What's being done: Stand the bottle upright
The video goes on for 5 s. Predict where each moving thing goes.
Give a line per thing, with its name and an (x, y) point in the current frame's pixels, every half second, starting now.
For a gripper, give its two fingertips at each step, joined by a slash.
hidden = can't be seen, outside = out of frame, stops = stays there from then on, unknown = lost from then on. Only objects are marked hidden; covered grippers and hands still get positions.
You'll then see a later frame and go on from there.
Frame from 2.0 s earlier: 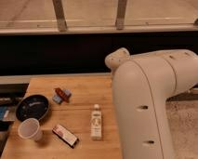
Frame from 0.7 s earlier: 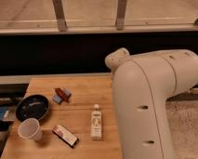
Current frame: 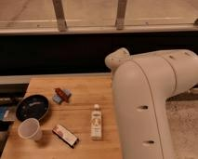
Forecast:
robot's right gripper: (112, 88)/(126, 88) (112, 88)/(126, 89) (106, 95)/(120, 94) (102, 97)/(117, 97) (97, 102)/(112, 102) (94, 105)/(108, 104) (92, 108)/(106, 107) (91, 111)/(105, 109) (90, 112)/(104, 110) (90, 113)/(104, 111) (90, 114)/(103, 112)

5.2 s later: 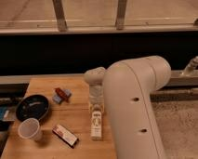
white labelled plastic bottle: (97, 123) (96, 123) (97, 117) (99, 109) (98, 105) (98, 101) (96, 99) (95, 97) (96, 96) stops
robot's right gripper: (92, 115)/(101, 113) (95, 113)/(97, 113) (97, 107)/(98, 107) (99, 99)/(101, 98) (99, 94)/(100, 93) (99, 92)/(100, 92) (96, 88)/(97, 88) (96, 87)/(98, 87) (97, 86)/(99, 86) stops

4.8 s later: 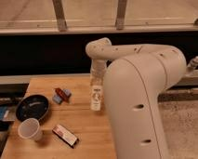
white labelled plastic bottle: (97, 96) (97, 95) (97, 95) (97, 94) (96, 94) (97, 93) (97, 93) (97, 92) stops
robot's right gripper: (98, 85)/(99, 85) (98, 85)/(99, 85) (99, 85)/(100, 85) (98, 83)/(99, 83) (98, 84)/(99, 84) (98, 83)/(99, 83) (99, 83)/(100, 82) (99, 82)/(100, 82) (94, 81)/(100, 81) (95, 81)/(101, 81) (95, 81)/(102, 81)

